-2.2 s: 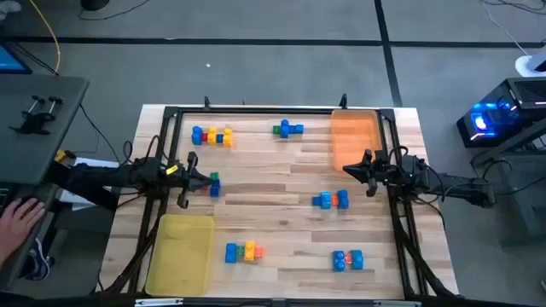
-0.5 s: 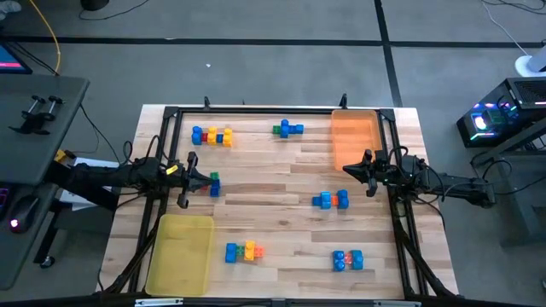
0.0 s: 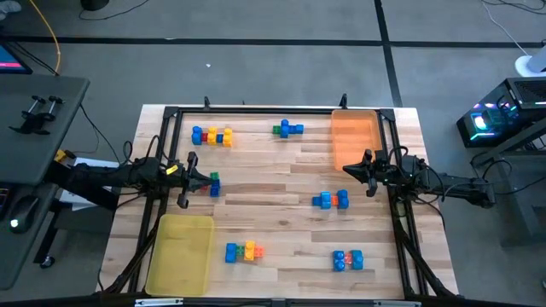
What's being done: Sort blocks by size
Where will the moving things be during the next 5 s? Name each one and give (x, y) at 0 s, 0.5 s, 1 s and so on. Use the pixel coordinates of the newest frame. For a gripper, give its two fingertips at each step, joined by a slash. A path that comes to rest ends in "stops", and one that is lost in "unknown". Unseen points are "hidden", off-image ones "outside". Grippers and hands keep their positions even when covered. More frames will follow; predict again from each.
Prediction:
robot's left gripper: (214, 182)/(214, 182) (214, 182)/(214, 182) (214, 182)/(214, 182) (214, 182)/(214, 182) (214, 182)/(214, 182) (214, 182)/(214, 182) (214, 182)/(214, 182) (214, 182)/(214, 182) (214, 182)/(214, 182) (195, 153)/(195, 153) (224, 110)/(224, 110)

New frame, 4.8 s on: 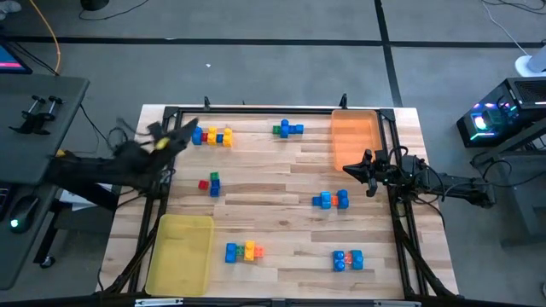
large yellow block: (228, 137) (228, 137) (228, 137) (229, 138) (232, 138) (227, 139) (186, 197) (188, 236) (204, 235) stops
robot's left gripper: (201, 118)/(201, 118) (217, 123)/(222, 123) (222, 136)/(233, 135) (222, 135)/(233, 135) (230, 146)/(238, 146) (237, 136)/(240, 137) (181, 206)/(183, 209) (178, 241)/(180, 246) (190, 238)/(192, 248) (240, 135)/(247, 144) (208, 129)/(221, 133)

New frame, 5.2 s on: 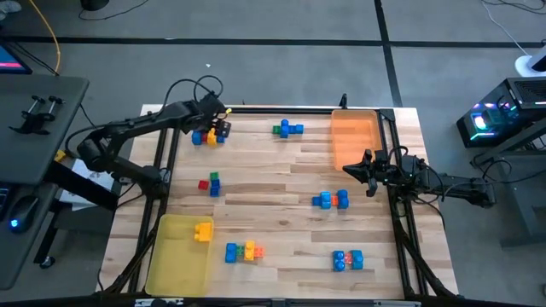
large yellow block: (212, 136) (213, 136) (216, 128) (196, 171) (178, 220) (171, 252) (168, 266) stops
large blue block: (197, 136) (197, 136) (197, 136) (197, 136) (197, 136) (197, 136) (197, 136) (197, 136) (197, 136) (199, 132) (192, 160)
robot's left gripper: (206, 125)/(219, 129) (209, 133)/(221, 135) (215, 130)/(218, 131) (199, 170)/(202, 172) (175, 224)/(177, 227) (174, 227)/(178, 240) (195, 141)/(207, 147) (191, 129)/(204, 132) (190, 129)/(203, 131) (198, 134)/(202, 135) (208, 136)/(211, 137)

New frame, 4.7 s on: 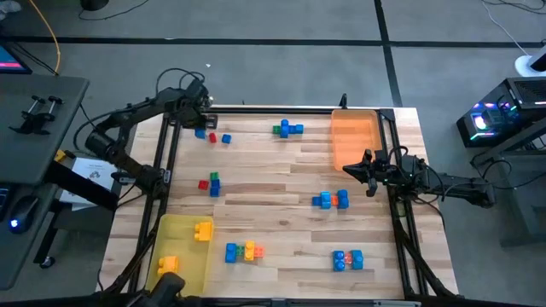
large blue block: (200, 130) (187, 180) (173, 230) (185, 249) (192, 254) stops
large blue block: (284, 129) (284, 129) (284, 129) (284, 129) (284, 129) (284, 129) (284, 129) (282, 122) (266, 124) (206, 205) hidden
robot's left gripper: (198, 128)/(202, 128) (200, 170)/(203, 171) (169, 228)/(172, 231) (171, 233)/(176, 244) (232, 176)/(238, 181) (277, 115)/(287, 122) (281, 121)/(291, 126) (284, 122)/(287, 123) (266, 111)/(268, 113) (207, 199)/(209, 202) (179, 239)/(180, 246)

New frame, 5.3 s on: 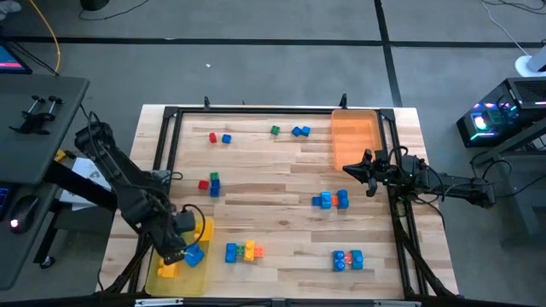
large blue block: (231, 252) (231, 252) hidden hidden hidden hidden hidden (200, 231) hidden (190, 281) (191, 280)
robot's left gripper: (181, 235)/(183, 248) (227, 233)/(235, 243) (229, 240)/(240, 245) (223, 245)/(235, 248) (225, 247)/(236, 251) (225, 250)/(237, 254) (228, 246)/(230, 247) (207, 224)/(209, 225) (171, 270)/(174, 272) (174, 259)/(183, 268) (245, 244)/(255, 252)

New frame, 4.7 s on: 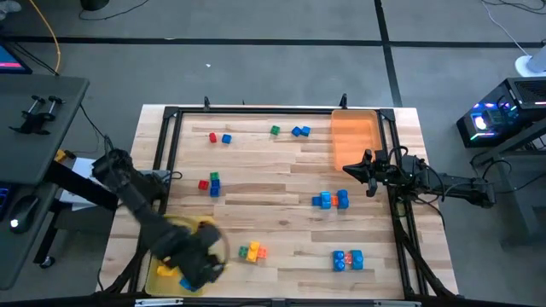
large yellow block: (253, 252) hidden hidden hidden hidden hidden hidden hidden (218, 235) (183, 252) (175, 255)
robot's left gripper: (207, 250)/(217, 260) (248, 244)/(259, 253) (250, 240)/(261, 247) (252, 242)/(259, 246) (249, 243)/(257, 249) (242, 248)/(255, 256) (246, 255)/(259, 263) (252, 253)/(255, 256) (230, 233)/(233, 236) (172, 257)/(176, 259) (177, 234)/(191, 248)

